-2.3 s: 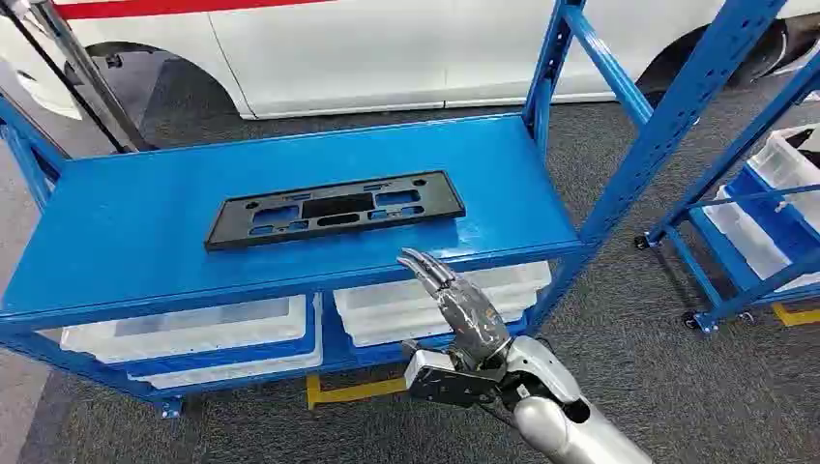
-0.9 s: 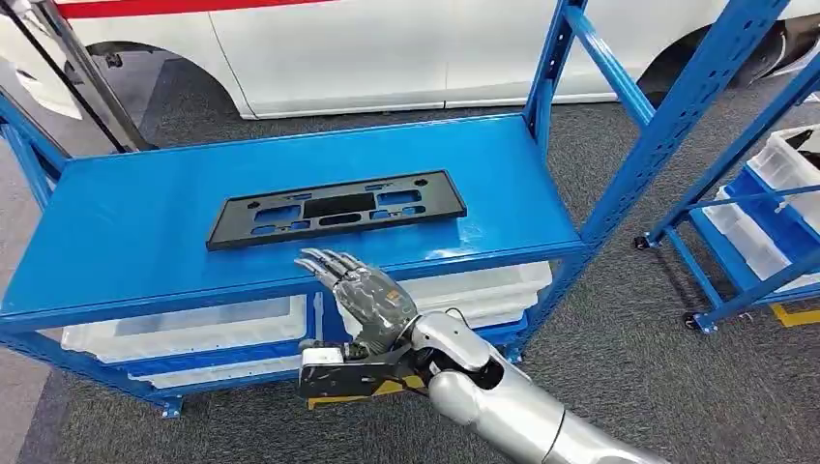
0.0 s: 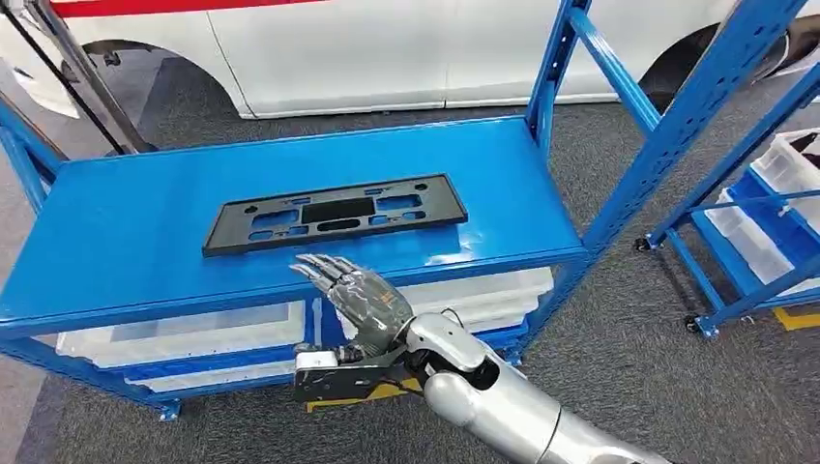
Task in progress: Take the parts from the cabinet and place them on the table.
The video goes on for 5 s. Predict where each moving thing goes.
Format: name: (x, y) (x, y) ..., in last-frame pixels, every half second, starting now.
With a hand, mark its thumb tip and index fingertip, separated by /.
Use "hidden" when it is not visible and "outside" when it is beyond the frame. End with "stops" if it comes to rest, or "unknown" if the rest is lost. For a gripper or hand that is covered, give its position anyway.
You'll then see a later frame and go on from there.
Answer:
black license plate holder: (336, 214) (343, 232) (350, 249) (368, 264) (381, 269) (372, 268) (369, 268) (368, 268) (368, 268) (372, 267) (379, 268)
robot hand: (297, 347)/(290, 267) (294, 349)/(286, 267) (291, 351)/(283, 267) (297, 354)/(286, 265) (315, 346)/(300, 253) (339, 338)/(308, 257) (356, 329)/(324, 256) (371, 318)/(343, 252) (386, 307)/(363, 248) (389, 296)/(376, 266) (391, 294)/(378, 270)

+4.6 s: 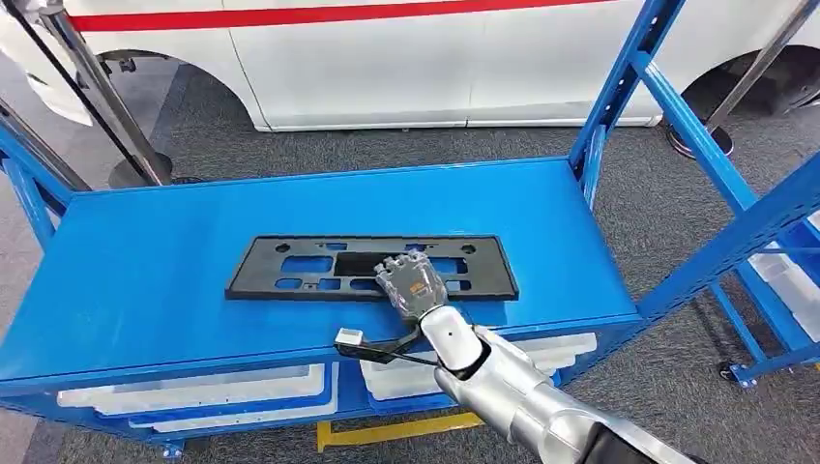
black license plate holder: (373, 267) (381, 268) (378, 265) (365, 258) (304, 222) (295, 213) (313, 224) (326, 229) (326, 228) (326, 232) (324, 236)
robot hand: (389, 294)/(378, 270) (391, 294)/(378, 270) (391, 292)/(378, 268) (387, 289)/(373, 263) (364, 283)/(349, 248) (366, 284)/(352, 245) (379, 289)/(364, 251) (388, 291)/(373, 255) stops

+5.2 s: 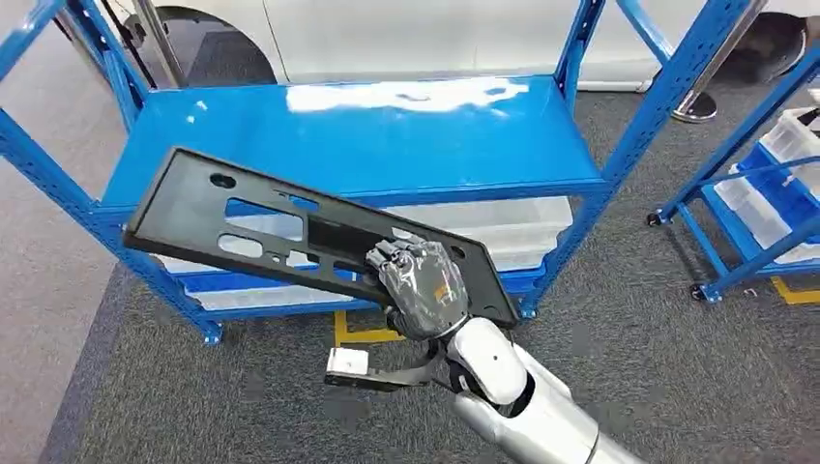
black license plate holder: (323, 238) (333, 245) (344, 252) (340, 242) (333, 227) (333, 237) (333, 251) (328, 255) (327, 253) (344, 258) (361, 262)
robot hand: (384, 297)/(368, 259) (395, 305)/(379, 267) (406, 313)/(390, 275) (406, 301)/(388, 263) (402, 285)/(383, 246) (400, 295)/(382, 256) (399, 310)/(381, 272) (394, 316)/(376, 278) (393, 316)/(375, 276) (406, 319)/(388, 279) (419, 321)/(401, 283)
bystander's hand: outside outside outside outside outside outside (690, 209)/(688, 228) (622, 175)/(622, 193) (543, 154)/(545, 173) (480, 145)/(483, 163) (416, 137)/(421, 154)

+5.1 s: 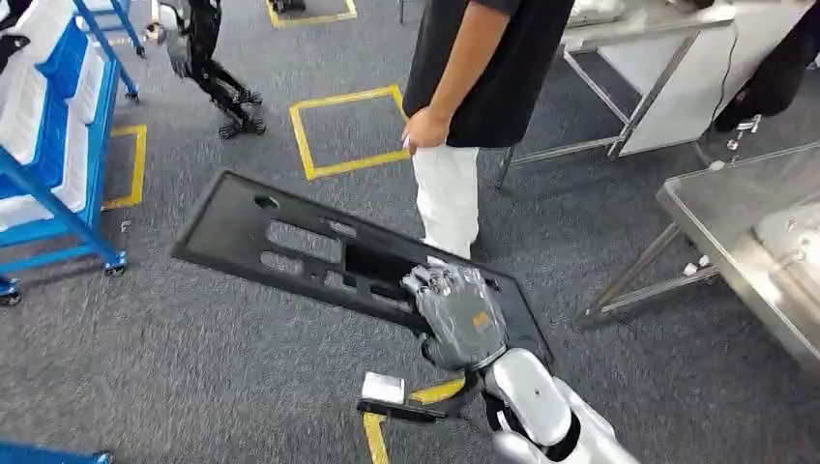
black license plate holder: (364, 263) (370, 261) (374, 263) (376, 261) (384, 252) (399, 244) (398, 249) (401, 250) (399, 247) stops
robot hand: (422, 322)/(404, 283) (427, 320)/(410, 283) (431, 320)/(414, 282) (432, 318)/(415, 280) (431, 305)/(413, 269) (432, 288)/(411, 257) (427, 291)/(406, 260) (429, 291)/(408, 260) (427, 288)/(405, 258) stops
bystander's hand: (404, 136)/(409, 153) (327, 146)/(333, 162) (253, 165)/(259, 180) (174, 196)/(185, 210) (78, 250)/(95, 261) (15, 290)/(35, 300) outside outside outside outside outside

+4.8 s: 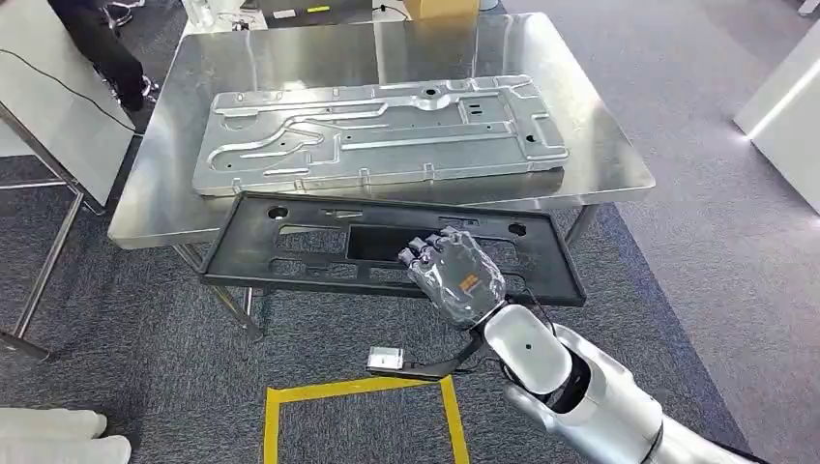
robot hand: (423, 287)/(401, 258) (420, 285)/(398, 255) (419, 289)/(397, 259) (418, 288)/(396, 259) (417, 287)/(395, 258) (417, 287)/(394, 258) (417, 286)/(393, 257) (411, 286)/(387, 259) stops

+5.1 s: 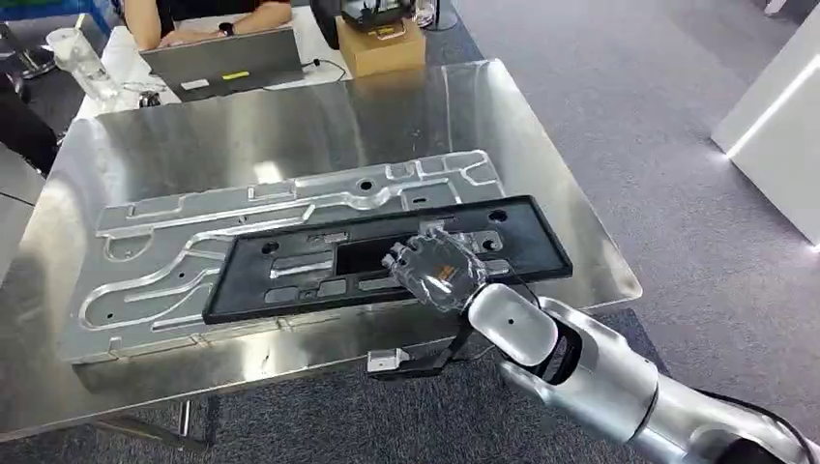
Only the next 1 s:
black license plate holder: (387, 258) (405, 229) (432, 222)
robot hand: (410, 287)/(384, 263) (418, 260)/(398, 233) (437, 247)/(422, 220)

